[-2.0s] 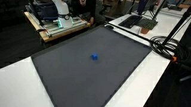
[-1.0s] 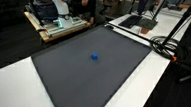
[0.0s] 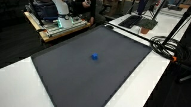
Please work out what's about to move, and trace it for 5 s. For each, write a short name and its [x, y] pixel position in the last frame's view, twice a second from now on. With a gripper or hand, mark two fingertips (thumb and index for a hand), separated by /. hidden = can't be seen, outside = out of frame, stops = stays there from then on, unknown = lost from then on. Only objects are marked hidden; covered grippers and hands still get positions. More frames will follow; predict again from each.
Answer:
hand on the left: [87, 3]/[90, 6] [86, 1]/[88, 2] [85, 0]/[87, 2] [89, 2]/[91, 5] [87, 2]/[89, 5] [87, 2]/[89, 4] outside outside outside outside outside
gripper: [72, 3]/[74, 1] [71, 4]/[74, 1] [68, 10]/[67, 5] [69, 15]/[65, 9] [70, 17]/[65, 10] [72, 21]/[64, 14] [75, 21]/[66, 14] [87, 23]/[76, 19] [91, 23]/[78, 22] [92, 23]/[79, 22] [91, 25]/[79, 24]

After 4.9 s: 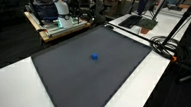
gripper: [92, 24]/[79, 23] [91, 32]/[80, 31] [96, 33]/[85, 35] [96, 35]/[85, 37] [99, 36]/[88, 37] [93, 40]/[82, 41] [94, 41]/[83, 42] [98, 44]/[88, 45] [101, 47]/[91, 48] [100, 48]/[89, 50] [101, 49]/[90, 51]

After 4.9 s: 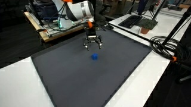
blue cube: [95, 56] [95, 56] [95, 56] [95, 56] [95, 56] [95, 56] [95, 57] [95, 57] [96, 56] [98, 54] [98, 54]
hand on the left: outside [87, 6]/[89, 8] [88, 6]/[90, 9] [88, 7]/[90, 10] outside [89, 10]/[91, 13] [89, 10]/[91, 13] [89, 9]/[91, 12] [89, 7]/[91, 10] [89, 6]/[91, 9] [89, 6]/[91, 8]
gripper: [100, 49]/[89, 51] [99, 51]/[87, 52] [99, 50]/[89, 51] [101, 49]/[91, 50] [100, 52]/[90, 52] [99, 55]/[90, 55] [97, 57]/[92, 57] [97, 58]/[93, 58] [99, 56]/[95, 56] [100, 54]/[96, 54] [101, 54]/[97, 54]

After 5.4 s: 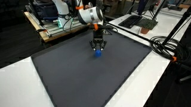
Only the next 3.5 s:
blue cube: [98, 53] [98, 53] [98, 53] [98, 54] [97, 55] [95, 57] stops
hand on the left: [89, 5]/[91, 8] [89, 5]/[91, 8] [89, 5]/[91, 8] [89, 6]/[91, 9] [89, 8]/[90, 10] [89, 6]/[90, 8] [89, 0]/[90, 1] outside
gripper: [100, 54]/[96, 54] [100, 54]/[96, 54] [100, 54]/[96, 54] [100, 54]/[96, 54] [99, 55]/[95, 55] [98, 57]/[94, 57] [102, 54]/[93, 54] [108, 37]/[98, 39]

